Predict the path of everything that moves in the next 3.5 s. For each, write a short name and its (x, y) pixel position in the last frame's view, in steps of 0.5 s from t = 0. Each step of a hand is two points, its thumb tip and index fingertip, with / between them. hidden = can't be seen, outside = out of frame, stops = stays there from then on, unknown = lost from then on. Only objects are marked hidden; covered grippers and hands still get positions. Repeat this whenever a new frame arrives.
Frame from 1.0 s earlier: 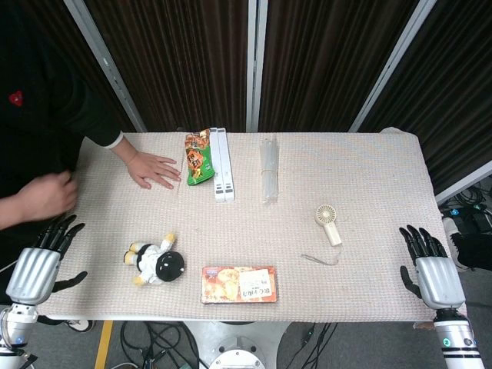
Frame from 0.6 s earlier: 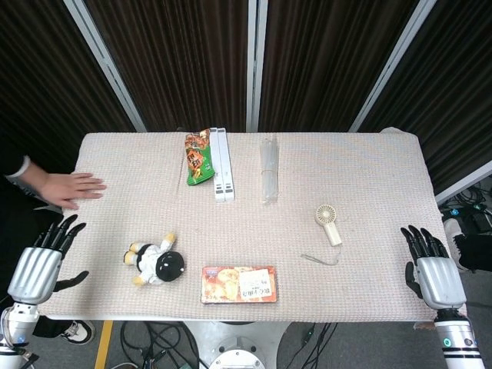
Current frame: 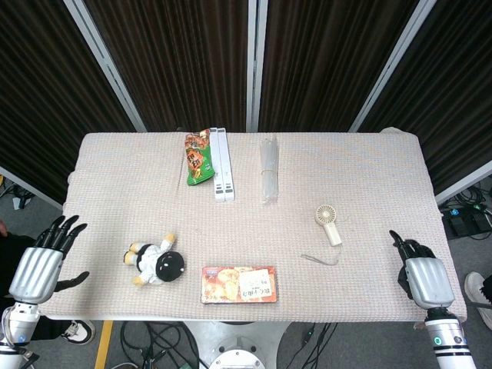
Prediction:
right robot hand: (404, 267)/(391, 231) (368, 262)/(352, 234) (347, 252)/(334, 227) (344, 251)/(330, 227) (345, 249)/(332, 224) (345, 250)/(332, 224) (344, 249)/(331, 224) (358, 242)/(345, 210)

